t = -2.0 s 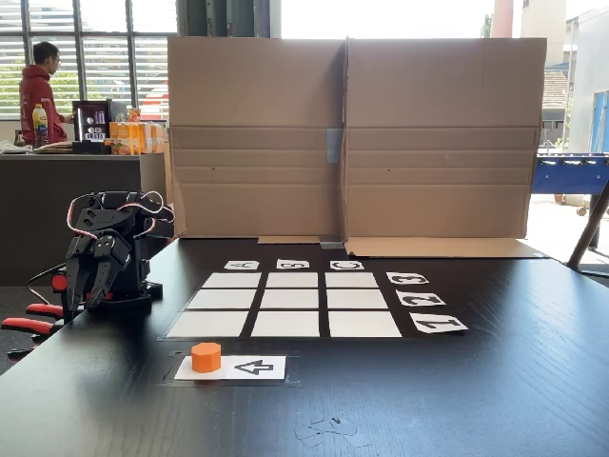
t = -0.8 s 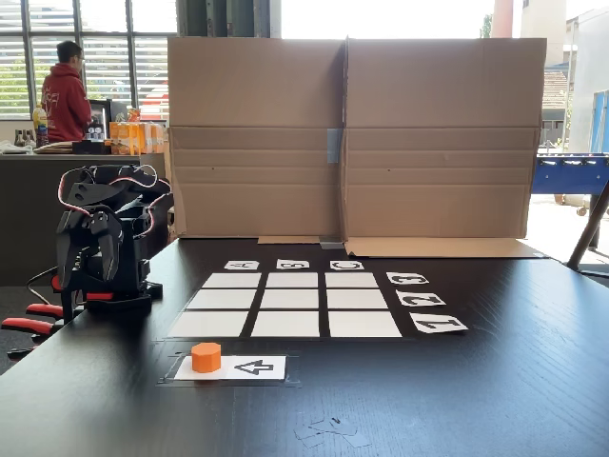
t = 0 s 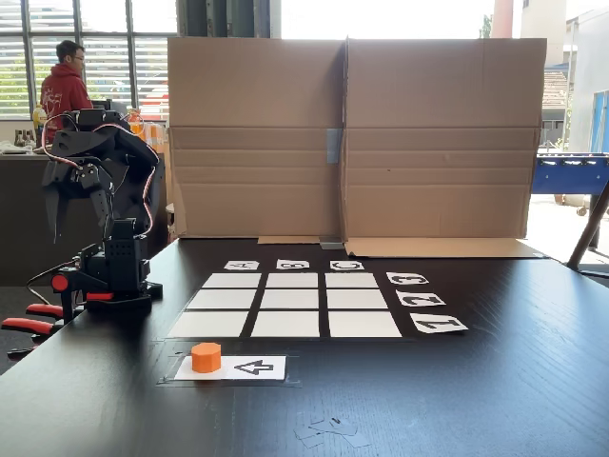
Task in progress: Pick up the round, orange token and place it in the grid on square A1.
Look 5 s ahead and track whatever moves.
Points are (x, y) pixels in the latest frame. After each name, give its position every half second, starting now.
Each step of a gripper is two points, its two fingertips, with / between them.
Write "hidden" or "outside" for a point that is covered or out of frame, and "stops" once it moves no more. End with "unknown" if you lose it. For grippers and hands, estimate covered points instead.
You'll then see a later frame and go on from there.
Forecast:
black robot gripper: (54, 245)/(106, 240) (55, 237)/(113, 234) (80, 242)/(139, 236) (131, 271)/(187, 260) (160, 302)/(212, 290) (165, 327)/(217, 314) (174, 349)/(225, 335) (183, 362)/(232, 344) (185, 369)/(235, 350) (185, 370)/(228, 355) (185, 370)/(221, 359)

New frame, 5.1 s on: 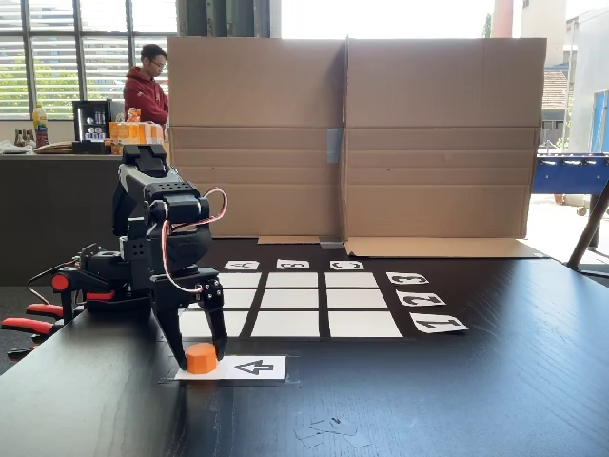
round orange token: (201, 358) (195, 326) (189, 295) (184, 263) (187, 285) (192, 302) (199, 311) (201, 314) (202, 316) stops
black robot gripper: (185, 370)/(220, 360) (180, 337)/(213, 328) (174, 304)/(206, 297) (169, 271)/(200, 266) (174, 294)/(203, 288) (180, 312)/(207, 303) (187, 321)/(213, 311) (189, 324)/(215, 314) (191, 326)/(217, 316) (194, 326)/(219, 316) (196, 326)/(224, 314)

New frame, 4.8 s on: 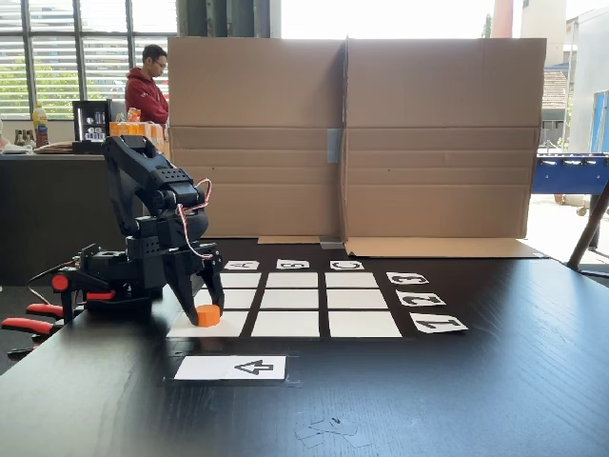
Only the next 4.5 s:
black robot gripper: (196, 325)/(221, 315) (194, 327)/(226, 313) (190, 323)/(230, 307) (190, 284)/(236, 269) (151, 226)/(205, 216) (118, 222)/(173, 213) (86, 219)/(142, 210) (74, 242)/(123, 235) (72, 259)/(105, 256) (73, 290)/(90, 285)

